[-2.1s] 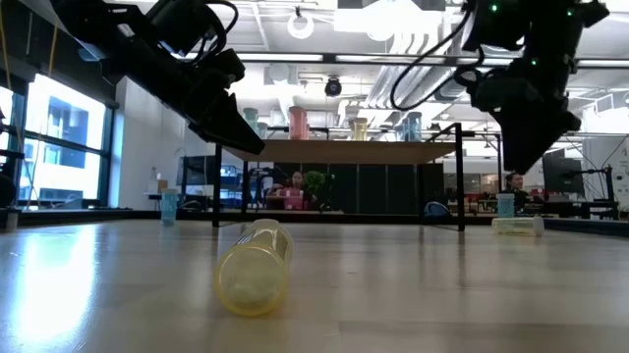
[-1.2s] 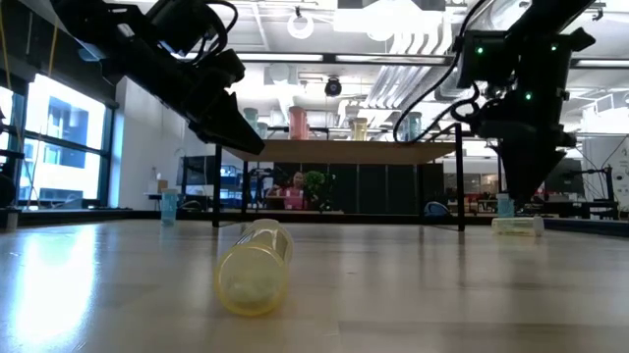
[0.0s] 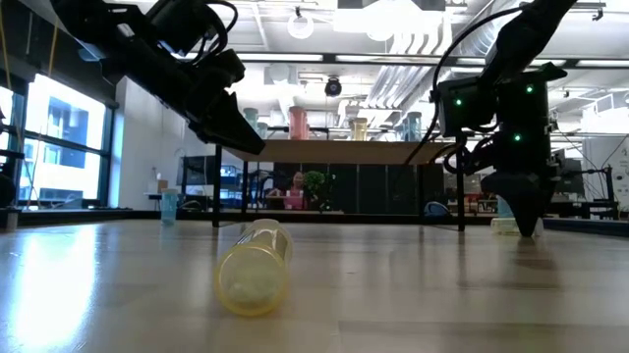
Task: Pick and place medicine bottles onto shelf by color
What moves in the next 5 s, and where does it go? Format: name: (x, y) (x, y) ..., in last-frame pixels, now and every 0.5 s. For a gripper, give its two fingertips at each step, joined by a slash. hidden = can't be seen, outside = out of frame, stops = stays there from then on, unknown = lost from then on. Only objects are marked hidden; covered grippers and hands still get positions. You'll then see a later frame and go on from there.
yellow medicine bottle: (518, 227) (508, 225) (451, 173) (394, 122) (350, 77) (347, 52) (341, 40) stops
robot's left gripper: (259, 151)/(263, 148) (261, 151)/(262, 145) (260, 151)/(263, 139) (277, 118)/(278, 92) (300, 70)/(300, 38) (302, 62)/(302, 26) (304, 53)/(304, 13) (338, 51)/(337, 10) (346, 52)/(346, 18) (346, 47)/(345, 27) (346, 46)/(346, 26)
robot's right gripper: (527, 237)/(534, 231) (521, 233)/(525, 231) (455, 193)/(457, 197) (385, 122)/(383, 123) (359, 94)/(355, 87) (355, 69)/(349, 60) (347, 56)/(340, 44) stops

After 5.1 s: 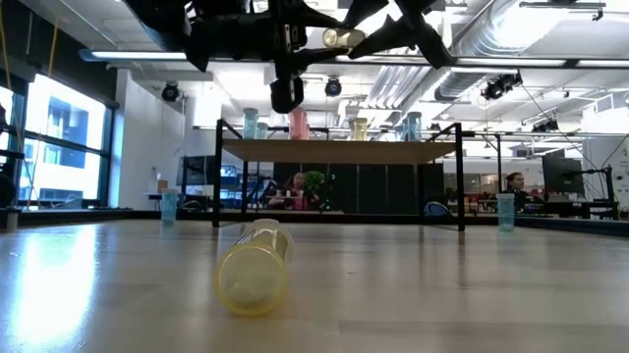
yellow medicine bottle: (344, 38) (341, 47) (341, 40) (342, 37) (343, 30) (344, 24) (345, 21) (346, 20) (347, 20) (355, 11) (366, 26)
robot's left gripper: (346, 46)/(346, 26) (343, 56)/(343, 39) (345, 57)/(345, 42) (347, 51)/(347, 42) (351, 43)/(352, 36) (352, 38)/(353, 32) (352, 34)/(354, 28) (352, 35)/(354, 29) (351, 43)/(353, 35) (335, 39)/(340, 28) (299, 22)/(301, 9)
robot's right gripper: (349, 58)/(339, 38) (352, 41)/(345, 20) outside outside outside/(353, 1) outside/(353, 10) outside/(350, 12) (350, 0)/(349, 10) (350, 0)/(349, 10) outside (367, 10)/(370, 15)

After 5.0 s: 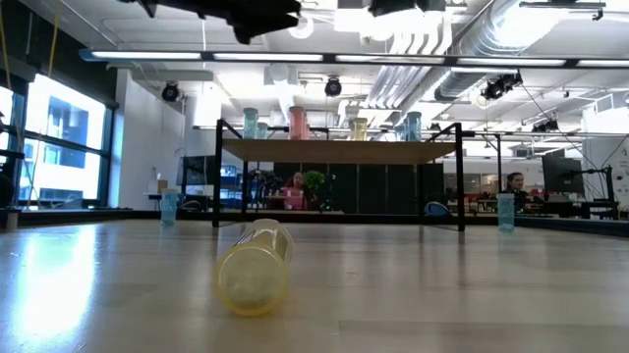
yellow medicine bottle: (366, 26) (367, 95) (364, 121) (363, 126) stops
robot's left gripper: (299, 22)/(301, 9) (282, 43)/(282, 28) (279, 52)/(279, 37) (279, 52)/(280, 37) (279, 52)/(280, 37) (279, 53)/(280, 37) (279, 53)/(279, 38) (279, 53)/(280, 38) (276, 66)/(276, 51) (276, 63)/(274, 47) (270, 46)/(269, 28)
robot's right gripper: (367, 10)/(370, 15) (369, 87)/(373, 91) (360, 112)/(365, 116) (360, 111)/(364, 114) (359, 119)/(363, 122) (359, 119)/(363, 122) (356, 118)/(362, 122) (359, 103)/(364, 108) (368, 66)/(373, 72) (412, 61)/(415, 68) (457, 103)/(466, 110)

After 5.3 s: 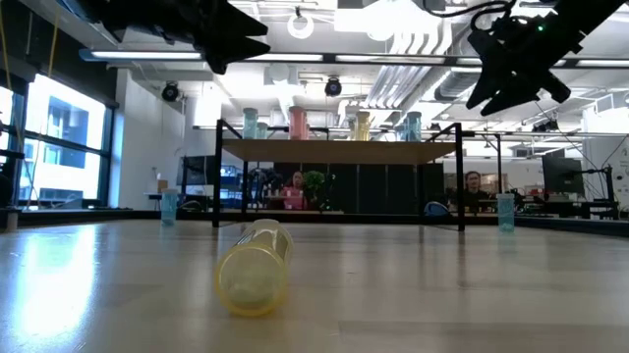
robot's left gripper: (270, 49)/(267, 32) (269, 51)/(267, 36) (268, 54)/(265, 40) (268, 55)/(265, 41) (266, 60)/(263, 47) stops
robot's right gripper: (466, 109)/(479, 115) (506, 133)/(523, 136) (518, 153)/(537, 157) (496, 151)/(514, 156) (510, 175)/(534, 180) (509, 192)/(533, 197) (500, 203)/(524, 207) (497, 217)/(520, 219) (495, 221)/(514, 222) (500, 221)/(510, 222) (501, 221)/(511, 222)

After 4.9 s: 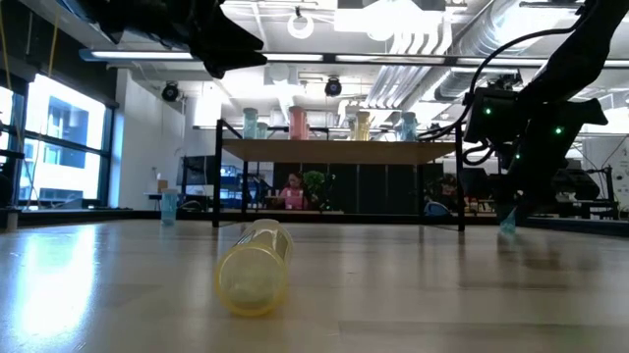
blue medicine bottle: (506, 213) (507, 207) (507, 199) (471, 158) (416, 112) (361, 89) (310, 90) (282, 90) (272, 85) stops
robot's left gripper: (266, 60)/(263, 47) (266, 60)/(263, 47) (266, 60)/(263, 47) (266, 62)/(263, 48) (259, 66)/(256, 49) (244, 59)/(237, 36) (258, 60)/(247, 32) (278, 74)/(265, 45) (286, 79)/(274, 51) (282, 76)/(274, 58) (281, 74)/(275, 60)
robot's right gripper: (500, 221)/(510, 222) (499, 222)/(510, 223) (502, 210)/(513, 212) (474, 177)/(482, 183) (416, 126)/(420, 136) (365, 102)/(369, 110) (303, 94)/(307, 104) (275, 98)/(280, 108) (265, 88)/(270, 99) stops

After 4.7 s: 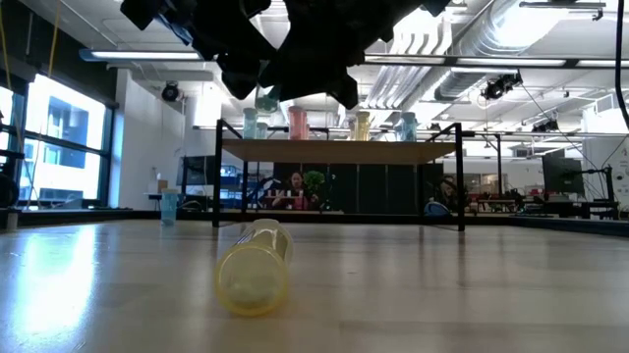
blue medicine bottle: (269, 83) (272, 85) (275, 87) (276, 87) (255, 77) (237, 109) (244, 115) (247, 122) stops
robot's left gripper: (281, 75)/(275, 60) (281, 74)/(275, 60) (285, 79)/(280, 66) (287, 78)/(285, 68) (251, 65)/(253, 59) (238, 97)/(243, 94) (246, 106)/(251, 103) (244, 111)/(249, 109) (247, 114)/(252, 112) stops
robot's right gripper: (264, 87)/(269, 97) (265, 87)/(270, 99) (277, 59)/(286, 84) (302, 3)/(306, 30) outside/(339, 3) outside/(341, 10) stops

